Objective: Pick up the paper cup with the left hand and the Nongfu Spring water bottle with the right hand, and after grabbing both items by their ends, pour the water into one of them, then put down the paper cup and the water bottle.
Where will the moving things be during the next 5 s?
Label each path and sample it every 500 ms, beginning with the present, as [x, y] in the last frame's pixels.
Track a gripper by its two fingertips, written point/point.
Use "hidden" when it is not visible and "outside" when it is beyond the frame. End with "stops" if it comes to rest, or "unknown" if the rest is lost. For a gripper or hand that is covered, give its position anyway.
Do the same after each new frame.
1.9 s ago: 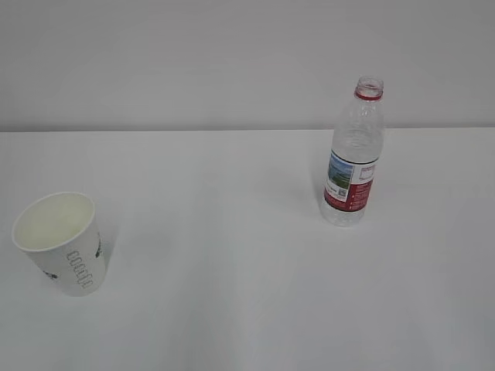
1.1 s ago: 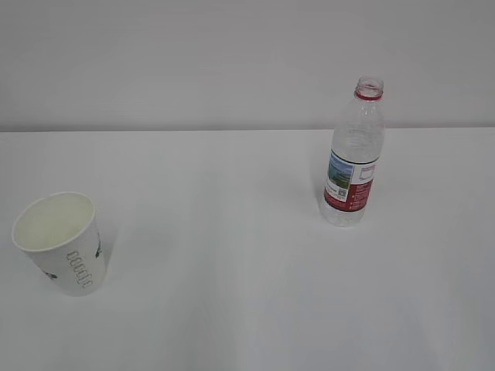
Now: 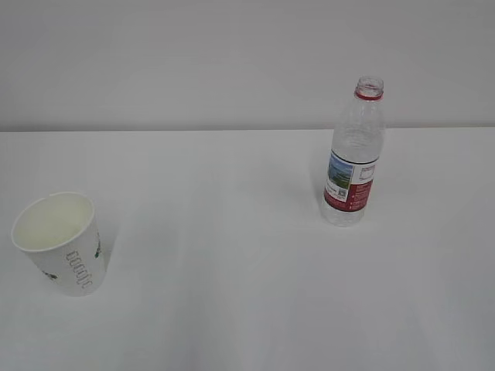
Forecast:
robot's right gripper: outside outside outside outside outside outside outside outside outside outside [448, 119]/outside

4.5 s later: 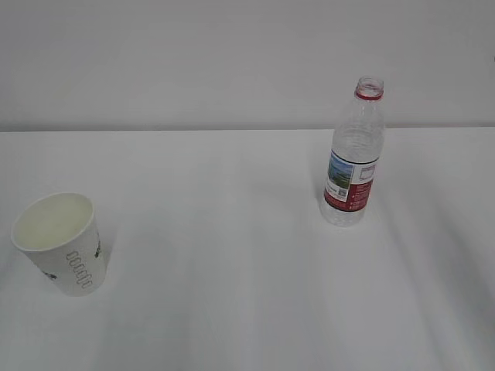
robot's left gripper: outside outside outside outside outside outside outside/[2, 237] outside/[7, 244] outside/[22, 256] outside/[29, 262] outside/[29, 262]
robot's right gripper: outside [449, 118]/outside [440, 125]/[488, 114] [435, 128]/[483, 115] [430, 134]/[477, 121] [421, 142]/[467, 130] [409, 151]/[452, 140] [395, 172]/[436, 159] [395, 168]/[435, 155] [394, 170]/[434, 156] [380, 192]/[418, 179]

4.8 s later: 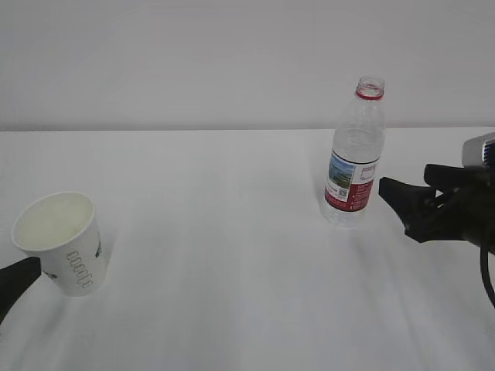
robot's right gripper: [384, 189]/[422, 175] [376, 198]/[413, 186] [368, 209]/[403, 198] [357, 187]/[391, 174] [352, 184]/[385, 169] [346, 191]/[378, 177] [339, 194]/[369, 179] [337, 190]/[366, 175] [334, 186]/[363, 171] [331, 184]/[363, 168] [328, 185]/[360, 170]

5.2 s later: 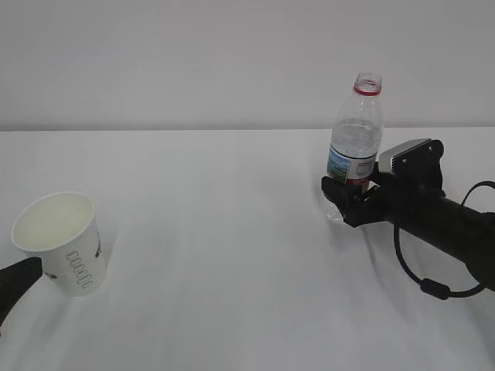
clear water bottle with red label: [353, 151] [354, 150] [354, 149] [355, 148] [372, 146] [389, 144] [410, 141] [436, 149] [451, 152] [453, 150] [449, 150]
robot's left gripper: outside/[30, 262] outside/[30, 262] outside/[30, 262] outside/[30, 262] outside/[30, 262] outside/[30, 262] outside/[30, 262] outside/[29, 262] outside/[29, 262] outside/[31, 262] [9, 261]/[55, 273]
robot's right gripper: [327, 184]/[359, 169] [325, 173]/[357, 157] [326, 173]/[350, 161] [327, 173]/[348, 162] [330, 170]/[352, 160] [348, 168]/[372, 160] [378, 161]/[406, 155] [400, 170]/[431, 164] [409, 178]/[440, 173] [413, 174]/[445, 169] [410, 175]/[441, 170]

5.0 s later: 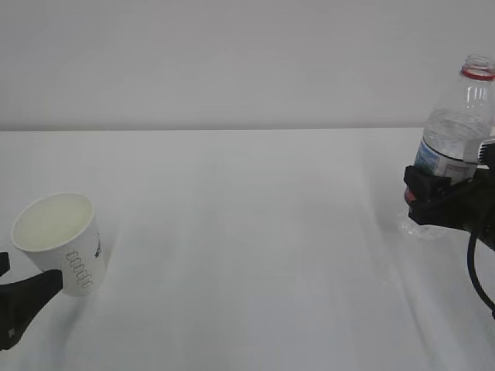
white paper cup: [62, 242] [62, 242] [62, 242] [62, 242] [62, 242] [61, 240] [61, 238] [62, 236] [64, 234] [64, 233] [78, 222]
robot's left gripper: [7, 262]/[53, 274] [18, 280]/[62, 291] [20, 280]/[65, 292] [31, 264]/[74, 276] [39, 261]/[81, 274] [43, 259]/[84, 271] [46, 248]/[87, 260] [52, 254]/[92, 266] [58, 236]/[97, 249] [61, 237]/[94, 248] [74, 232]/[105, 246]

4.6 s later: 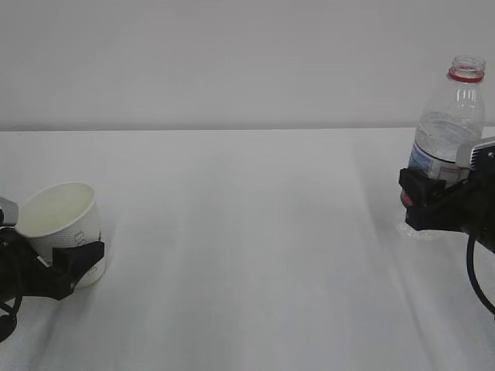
white paper cup: [64, 233] [83, 218] [102, 204] [170, 190] [217, 193] [252, 212] [302, 238] [310, 248] [319, 257] [332, 257] [349, 246]
clear water bottle with red label: [442, 151] [441, 152] [439, 152] [438, 152] [439, 151] [449, 145] [463, 150] [472, 152] [481, 154] stops
robot's left gripper: [61, 237]/[95, 248] [81, 227]/[110, 242] [108, 203]/[133, 219] [178, 187]/[202, 208] [217, 191]/[241, 213] [249, 207]/[274, 234] [294, 231]/[320, 264] [294, 231]/[321, 261] [305, 236]/[332, 267] [317, 261]/[344, 294] [335, 237]/[362, 271]
robot's right gripper: [405, 177]/[436, 169] [403, 177]/[434, 169] [402, 178]/[433, 169] [400, 179]/[431, 170] [401, 176]/[432, 167] [409, 172]/[441, 164] [424, 181]/[457, 172] [439, 183]/[474, 175] [447, 181]/[483, 172] [450, 183]/[487, 170] [450, 184]/[486, 169]

